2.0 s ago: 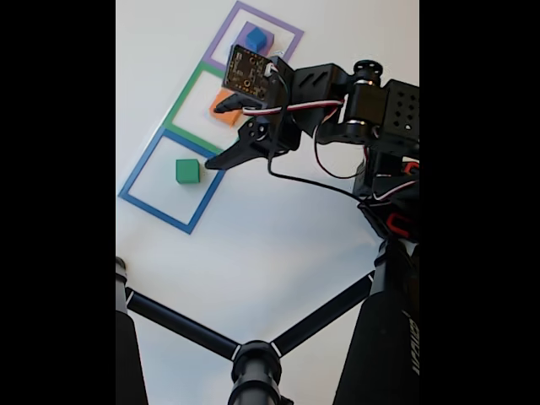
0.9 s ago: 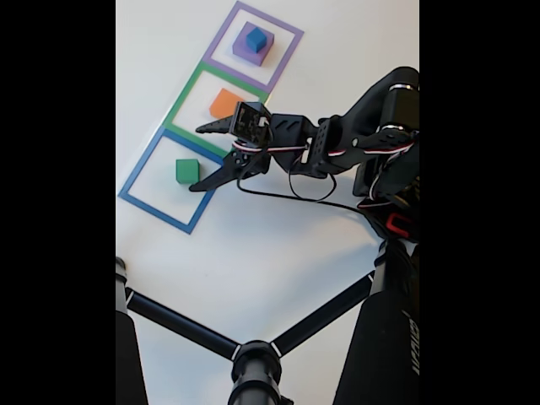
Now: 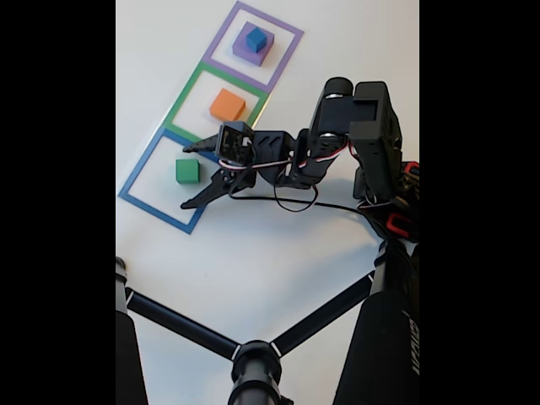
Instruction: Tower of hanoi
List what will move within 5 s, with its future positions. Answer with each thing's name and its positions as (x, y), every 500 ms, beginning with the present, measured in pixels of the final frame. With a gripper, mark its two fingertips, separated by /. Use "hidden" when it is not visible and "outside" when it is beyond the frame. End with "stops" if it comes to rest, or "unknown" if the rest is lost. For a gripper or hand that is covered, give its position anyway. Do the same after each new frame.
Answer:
green cube: (187, 171) (187, 168) (185, 167) (189, 146) (216, 107) (256, 65) (257, 57) (239, 67) (224, 80) (227, 92) (228, 96)
black robot gripper: (183, 150)/(181, 207) (182, 153)/(179, 188) (179, 154)/(176, 180) (186, 133)/(179, 160) (216, 93)/(204, 123) (257, 47)/(240, 83) (262, 41)/(241, 71) (243, 51)/(224, 77) (224, 65)/(209, 89) (227, 76)/(213, 99) (228, 80)/(214, 103)

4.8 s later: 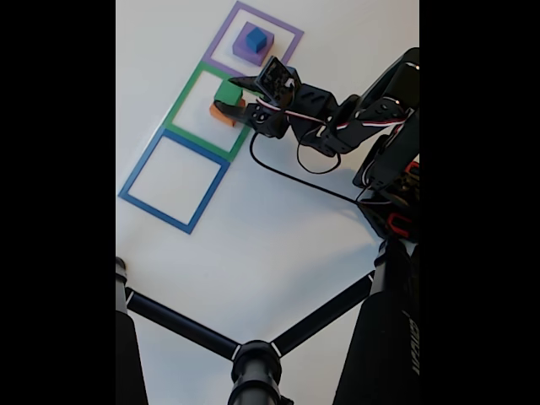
black robot gripper: (229, 79)/(214, 102) (228, 82)/(214, 105) (227, 83)/(211, 110) (221, 69)/(204, 98) (242, 45)/(227, 66) (295, 25)/(285, 38) (324, 4)/(313, 15) (312, 4)/(284, 26) (286, 7)/(251, 33) (278, 14)/(245, 40) (270, 22)/(239, 47)

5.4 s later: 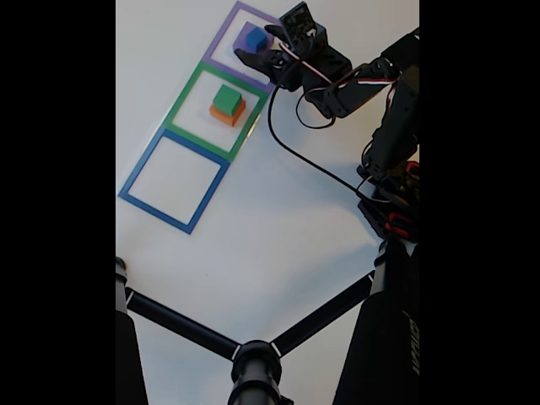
small blue cube: (256, 40) (256, 38) (256, 37) (262, 35) (287, 36) (294, 44) (277, 59) (240, 71) (219, 80) (222, 82) (225, 86)
black robot gripper: (264, 27)/(235, 51) (263, 27)/(238, 47) (262, 26)/(242, 43) (267, 26)/(252, 40) (292, 26)/(278, 43) (300, 33)/(284, 54) (284, 46)/(268, 70) (244, 58)/(230, 80) (221, 67)/(209, 86) (225, 71)/(213, 89) (229, 74)/(216, 92)

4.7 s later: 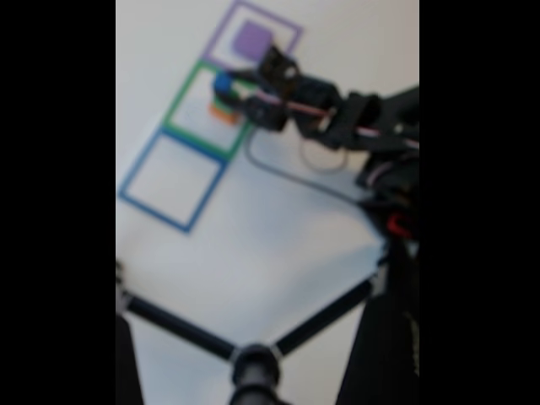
small blue cube: (223, 84) (227, 87) (227, 88) (227, 91) stops
black robot gripper: (227, 73)/(214, 90) (229, 75)/(218, 93) (229, 76)/(218, 94) (229, 79)/(218, 97) (231, 81)/(217, 103) (263, 63)/(249, 85) (303, 41)/(291, 57) (343, 19)/(332, 30) (361, 14)/(349, 23) (342, 9)/(304, 33) (324, 5)/(270, 40)

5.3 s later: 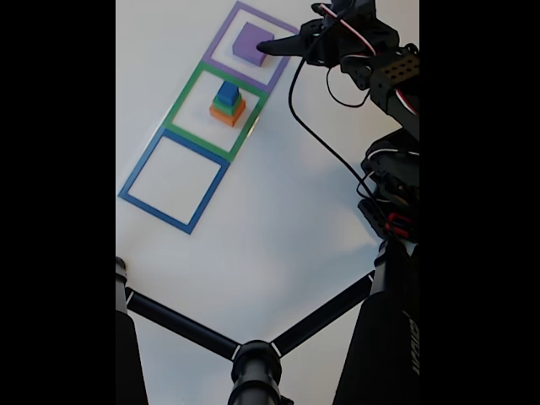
large purple block: (253, 44) (253, 44) (253, 44) (253, 44) (253, 44) (253, 44) (253, 41) (252, 39) (244, 15) (238, 7) (235, 22)
black robot gripper: (312, 6)/(256, 46) (293, 12)/(242, 57) (283, 21)/(236, 65) (276, 23)/(230, 68) (271, 30)/(229, 71) (271, 30)/(234, 62) (271, 31)/(239, 56) (272, 31)/(241, 53) (265, 12)/(232, 33) (261, 1)/(227, 28) (261, 2)/(228, 46)

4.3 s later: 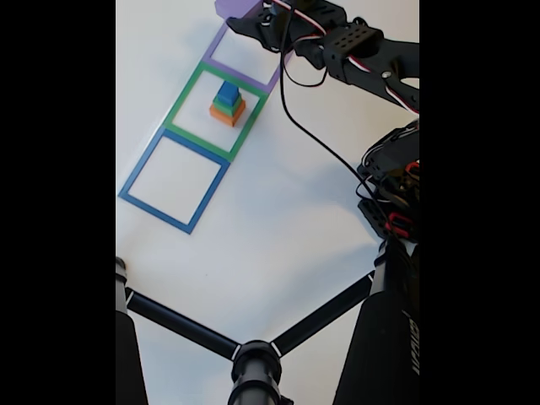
large purple block: (239, 1) (236, 16) (233, 30) (218, 76) (206, 116) (189, 148) (186, 159) (185, 168) (179, 176) stops
black robot gripper: (261, 0)/(227, 21) (261, 2)/(228, 39) (261, 3)/(229, 57) (239, 44)/(216, 102) (220, 85)/(206, 140) (200, 125)/(191, 170) (197, 138)/(188, 180) (195, 148)/(187, 188) (187, 154)/(182, 195) (185, 154)/(181, 200) (192, 141)/(190, 186)

